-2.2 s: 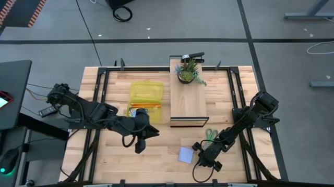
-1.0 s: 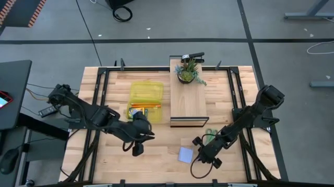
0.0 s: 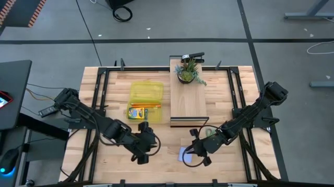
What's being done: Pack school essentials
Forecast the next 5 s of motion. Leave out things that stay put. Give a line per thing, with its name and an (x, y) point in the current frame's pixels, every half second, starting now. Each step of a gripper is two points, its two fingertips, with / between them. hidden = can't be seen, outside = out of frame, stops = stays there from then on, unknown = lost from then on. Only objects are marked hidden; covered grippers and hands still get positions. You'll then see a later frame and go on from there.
purple pen: (188, 152) (185, 150) (181, 148) (178, 146) (176, 145) (176, 144) (176, 142) (177, 141) (178, 141) (172, 132) hidden
robot's left gripper: (156, 143)/(156, 146) (162, 146)/(163, 151) (174, 149)/(175, 156) (182, 142)/(183, 149) (185, 141)/(186, 147) (186, 138)/(187, 144) (186, 138)/(187, 142) (187, 139)/(187, 141) (187, 139)/(187, 141) (179, 132)/(179, 134) (162, 117)/(163, 119)
robot's right gripper: (187, 153)/(186, 151) (185, 152)/(184, 150) (179, 150)/(179, 148) (172, 144)/(172, 142) (171, 144)/(171, 142) (169, 142)/(169, 140) (169, 142)/(169, 139) (169, 141)/(169, 137) (171, 140)/(171, 133) (188, 120)/(188, 112) (192, 115)/(193, 108)

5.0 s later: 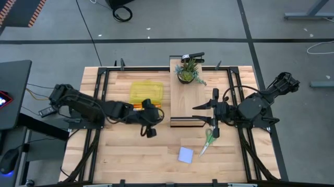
robot's left gripper: (162, 117)/(163, 119) (152, 111)/(152, 113) (144, 104)/(144, 106) (138, 103)/(138, 104) (137, 103)/(137, 105) (138, 101)/(138, 106) (147, 102)/(147, 107) (150, 110)/(151, 114) (150, 111)/(150, 116) (148, 112)/(149, 116) (147, 110)/(148, 115)
robot's right gripper: (192, 115)/(193, 108) (193, 116)/(193, 108) (193, 116)/(193, 109) (190, 110)/(191, 103) (190, 107)/(191, 100) (190, 107)/(191, 100) (196, 124)/(195, 118) (204, 143)/(201, 136) (209, 147)/(201, 139) (209, 148)/(201, 141) (216, 145)/(207, 139)

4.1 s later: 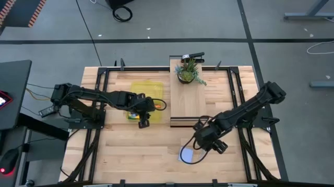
green-handled scissors: (208, 141) hidden hidden hidden hidden hidden (183, 150) (170, 146) (166, 134) (169, 118) (168, 115)
robot's left gripper: (150, 111)/(150, 116) (148, 112)/(148, 116) (147, 110)/(148, 114) (146, 111)/(147, 115) (145, 118)/(146, 123) (143, 127)/(143, 133) (142, 132)/(142, 138) (149, 133)/(149, 140) (158, 127)/(159, 136) (162, 109)/(165, 117) (163, 109)/(165, 116)
robot's right gripper: (209, 147)/(201, 139) (210, 148)/(202, 141) (215, 145)/(207, 139) (213, 145)/(207, 140) (210, 147)/(206, 144) (204, 150)/(200, 147) (187, 151)/(184, 147) (171, 153)/(168, 148) (167, 135)/(164, 129) (171, 121)/(169, 114) (169, 115)/(167, 108)

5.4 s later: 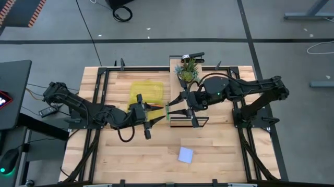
green-handled scissors: (168, 112) (168, 112) (168, 111) (168, 111) (167, 109) (163, 104) (158, 104) (152, 105) (148, 106) (146, 108) (144, 109)
robot's left gripper: (163, 108)/(166, 116) (165, 108)/(167, 116) (169, 107)/(171, 114) (171, 109)/(171, 113) (171, 109)/(171, 113) (163, 104)/(164, 108) (154, 105)/(154, 109) (144, 106)/(144, 110) (139, 106)/(139, 109) (134, 110)/(134, 113) (134, 109)/(133, 112)
robot's right gripper: (169, 113)/(167, 107) (169, 113)/(167, 107) (168, 113)/(167, 107) (168, 113)/(167, 106) (170, 115)/(167, 106) (184, 106)/(182, 95) (204, 92)/(203, 81) (208, 92)/(207, 81) stops

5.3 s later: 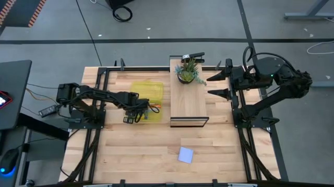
robot's left gripper: (134, 108)/(134, 111) (137, 106)/(136, 111) (141, 110)/(140, 116) (151, 128)/(150, 135) (163, 142)/(160, 148) (174, 149)/(170, 153) (184, 149)/(180, 151) (181, 151)/(177, 152) (183, 154)/(180, 155) (185, 157)/(181, 159) (181, 157)/(179, 158)
robot's right gripper: (208, 92)/(207, 80) (208, 91)/(207, 80) (209, 91)/(208, 79) (202, 104)/(200, 93) (201, 117)/(198, 106) (203, 120)/(200, 109) (201, 116)/(200, 106) stops

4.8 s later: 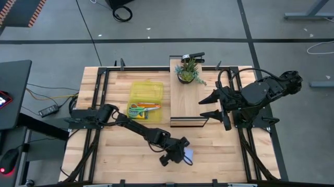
blue sticky note pad: (186, 155) (186, 155) (186, 156) (186, 155) hidden (163, 158) hidden hidden hidden (164, 159) (163, 159)
robot's left gripper: (183, 157)/(181, 159) (180, 156)/(180, 157) (184, 157)/(184, 157) (178, 156)/(178, 156) (159, 158)/(159, 158) (158, 159)/(158, 162) (156, 155)/(162, 157) (156, 153)/(162, 155) (157, 155)/(162, 156) (160, 156)/(160, 156) (159, 156)/(159, 156)
robot's right gripper: (200, 115)/(199, 104) (200, 115)/(199, 104) (200, 114)/(199, 103) (200, 113)/(198, 102) (200, 113)/(198, 102) (200, 113)/(200, 102) (207, 127)/(203, 116) (212, 134)/(206, 123) stops

